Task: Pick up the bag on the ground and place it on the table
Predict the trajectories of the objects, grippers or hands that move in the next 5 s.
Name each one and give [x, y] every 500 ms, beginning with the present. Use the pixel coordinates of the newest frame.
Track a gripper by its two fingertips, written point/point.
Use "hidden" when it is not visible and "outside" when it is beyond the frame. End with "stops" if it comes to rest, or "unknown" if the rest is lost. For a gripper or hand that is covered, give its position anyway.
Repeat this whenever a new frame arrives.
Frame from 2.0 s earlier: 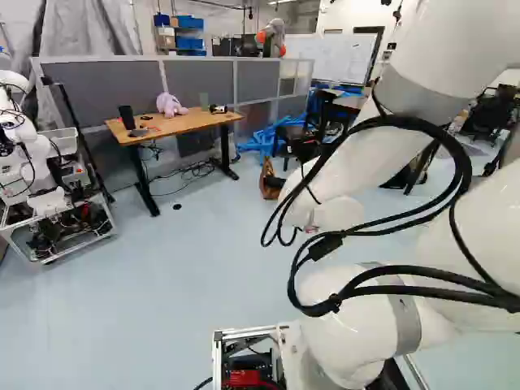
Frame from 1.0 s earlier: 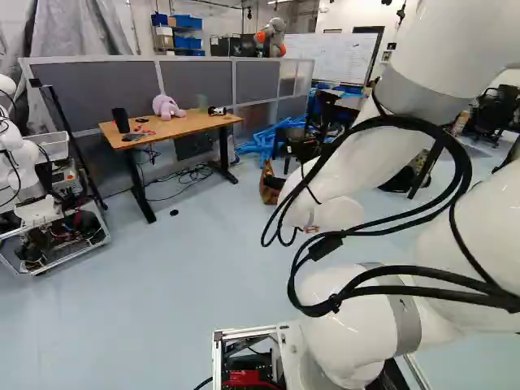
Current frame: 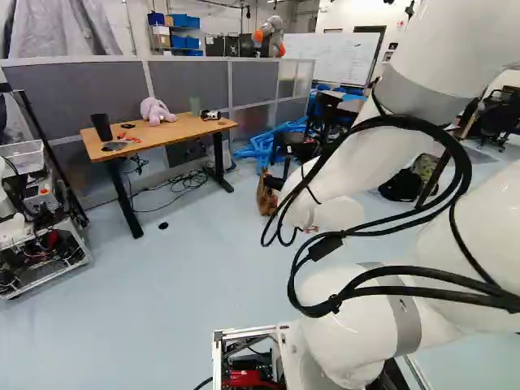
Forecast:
brown paper bag: [268, 193] [266, 203] [265, 214] [266, 228] [268, 240] stops
robot's right gripper: [269, 175]/[304, 174] [269, 175]/[304, 174] [269, 175]/[304, 174] [269, 175]/[304, 174] [269, 175]/[304, 174] [269, 174]/[304, 173] [267, 170]/[301, 169] [265, 169]/[297, 168] [262, 171]/[293, 170] [260, 172]/[288, 170] [257, 176]/[284, 173]

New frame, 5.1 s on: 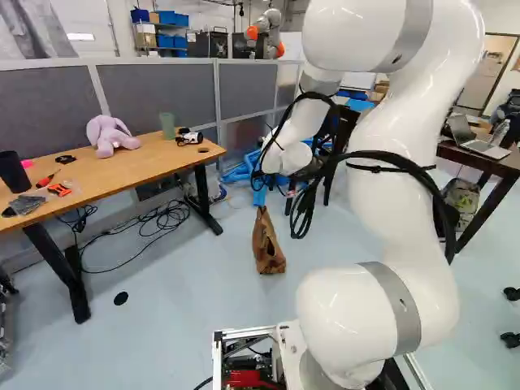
robot's right gripper: [257, 178]/[283, 174] [255, 184]/[280, 180] [254, 190]/[278, 186] [255, 197]/[277, 191] [257, 207]/[280, 202] [259, 218]/[282, 213] [261, 229]/[284, 223] [263, 238]/[285, 232] [261, 236]/[282, 230] [260, 237]/[281, 231] [258, 237]/[278, 231]

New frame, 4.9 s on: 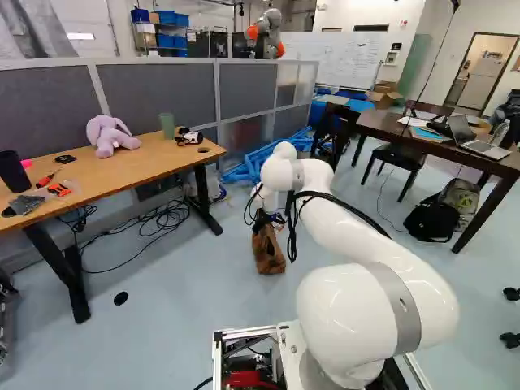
brown paper bag: [268, 242] [268, 243] [268, 245] [267, 246] [264, 244] [264, 240] [265, 236] [265, 232] [266, 227] [266, 223] [267, 219]
robot's right gripper: [258, 237]/[279, 231] [256, 238]/[275, 231] [255, 241]/[275, 235] [261, 242]/[269, 239] [265, 238]/[265, 238] [265, 234]/[266, 234] [265, 230]/[266, 230] [266, 226]/[266, 225] [266, 221]/[267, 221] [266, 217]/[267, 216] [267, 212]/[268, 212]

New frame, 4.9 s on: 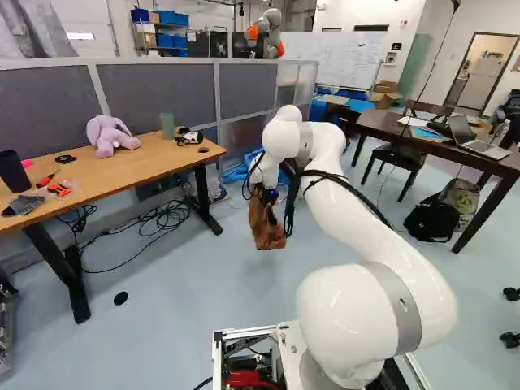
brown paper bag: [266, 219] [268, 215] [269, 211] [270, 207] [272, 203] [273, 198] [274, 194] [274, 187] [275, 181] [275, 174] [276, 168]
robot's right gripper: [267, 213]/[268, 213] [268, 210]/[269, 209] [269, 206]/[270, 206] [270, 202]/[271, 202] [271, 198]/[272, 198] [272, 195]/[273, 194] [273, 190]/[274, 190] [274, 184]/[274, 184] [274, 177]/[275, 177] [275, 170]/[276, 170] [276, 163]/[276, 163]

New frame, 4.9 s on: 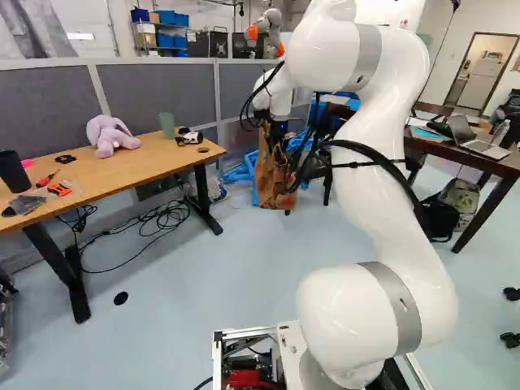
brown paper bag: [276, 169] [277, 163] [279, 157] [280, 150] [282, 146] [285, 141] [286, 136] stops
robot's right gripper: [275, 165]/[276, 165] [277, 159]/[277, 158] [278, 152]/[279, 152] [279, 146]/[280, 146] [281, 140]/[282, 139] [283, 133]/[284, 133] [286, 127]/[287, 127] stops

